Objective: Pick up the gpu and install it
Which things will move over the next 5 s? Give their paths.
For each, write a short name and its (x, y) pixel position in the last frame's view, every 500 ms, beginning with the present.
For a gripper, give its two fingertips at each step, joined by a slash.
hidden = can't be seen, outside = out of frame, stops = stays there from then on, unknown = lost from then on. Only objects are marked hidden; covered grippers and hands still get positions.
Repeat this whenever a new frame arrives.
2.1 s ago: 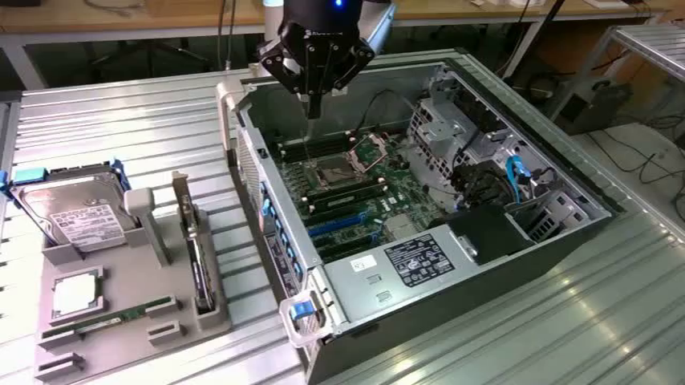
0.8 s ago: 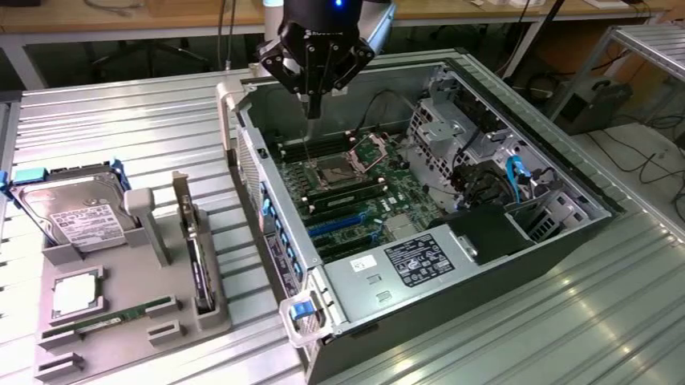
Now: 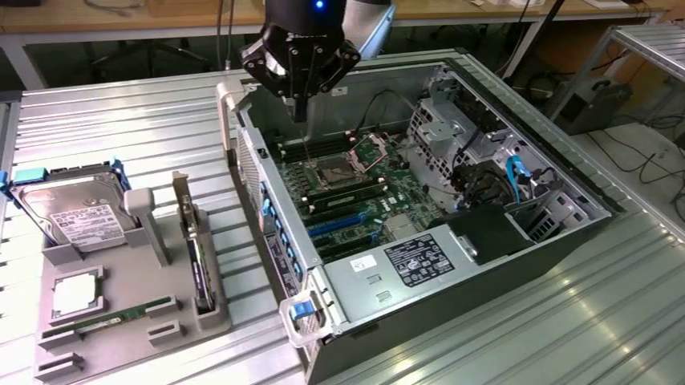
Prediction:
black two-finger gripper: (298, 122)/(304, 122) (263, 133)/(270, 132) (231, 143)/(239, 142) (214, 154)/(222, 153) (202, 166)/(210, 165) (194, 176)/(202, 175) (185, 187)/(193, 185) (178, 194)/(186, 192) (173, 198)/(182, 196) (173, 198)/(182, 196) (170, 209)/(187, 206)

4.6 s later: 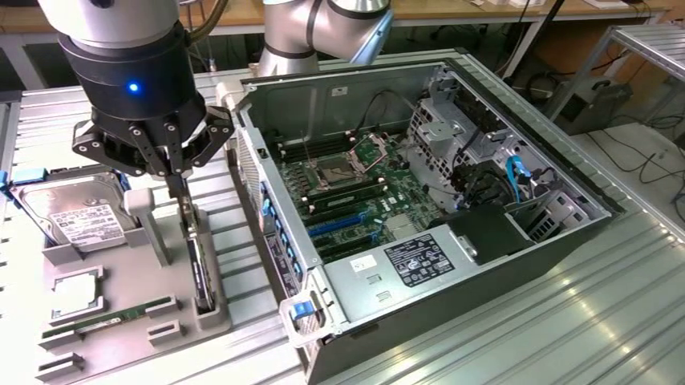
black two-finger gripper: (173, 198)/(182, 196) (169, 212)/(188, 208) (166, 226)/(194, 221) (169, 238)/(195, 233) (172, 246)/(197, 240) (175, 251)/(200, 245) (178, 256)/(203, 250) (180, 260)/(205, 254) (181, 262)/(206, 257) stops

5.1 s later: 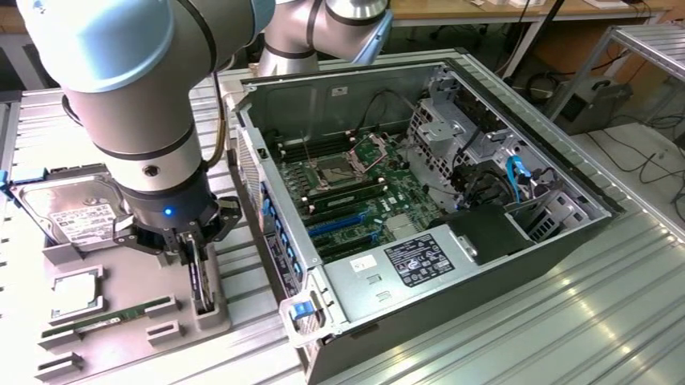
graphics card: (194, 257) (194, 257) (195, 256) (196, 255) (196, 255) (194, 248) (192, 240) (190, 233) (188, 223) (189, 209) (197, 195)
black two-finger gripper: (185, 264)/(203, 260) (185, 264)/(203, 260) (186, 264)/(204, 259) (186, 263)/(204, 259) (186, 262)/(204, 258) (184, 254)/(203, 250) (181, 244)/(201, 240) (178, 235)/(199, 230) (176, 225)/(198, 220) (177, 211)/(200, 205) (184, 197)/(208, 192)

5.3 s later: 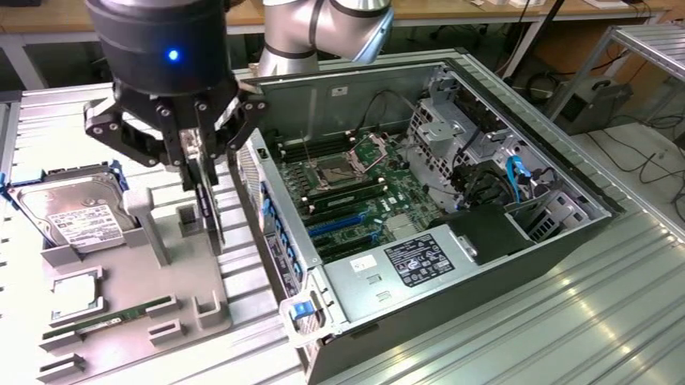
graphics card: (201, 186) (225, 168) (249, 156) (273, 148) (300, 142) (320, 140) (338, 138) (356, 136) (369, 135) (382, 135) (390, 135)
black two-finger gripper: (188, 189)/(213, 184) (211, 171)/(234, 166) (235, 158)/(257, 151) (260, 148)/(281, 140) (288, 141)/(307, 134) (309, 139)/(327, 131) (329, 138)/(346, 129) (348, 137)/(364, 128) (362, 136)/(377, 128) (376, 136)/(390, 128) (384, 136)/(398, 127)

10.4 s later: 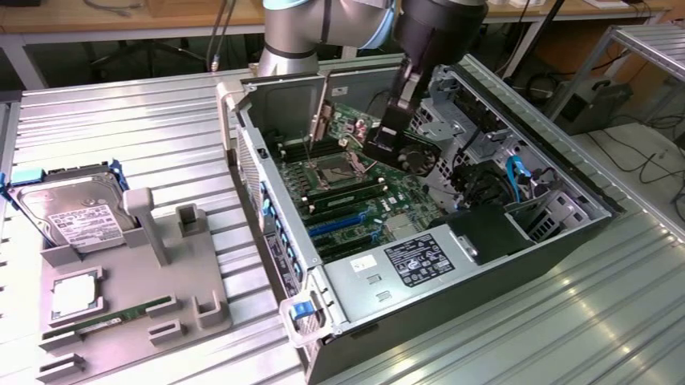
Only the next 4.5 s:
graphics card: (375, 137) (373, 139) (372, 142) (371, 144) (370, 147) (369, 150) (368, 153) (367, 157) (365, 161) (362, 166)
black two-finger gripper: (386, 150)/(392, 137) (387, 152)/(391, 139) (388, 154)/(390, 141) (388, 155)/(389, 143) (389, 157)/(388, 144) (389, 159)/(387, 146) (389, 161)/(386, 148) (390, 163)/(384, 150) (387, 166)/(381, 154) (383, 170)/(378, 157)

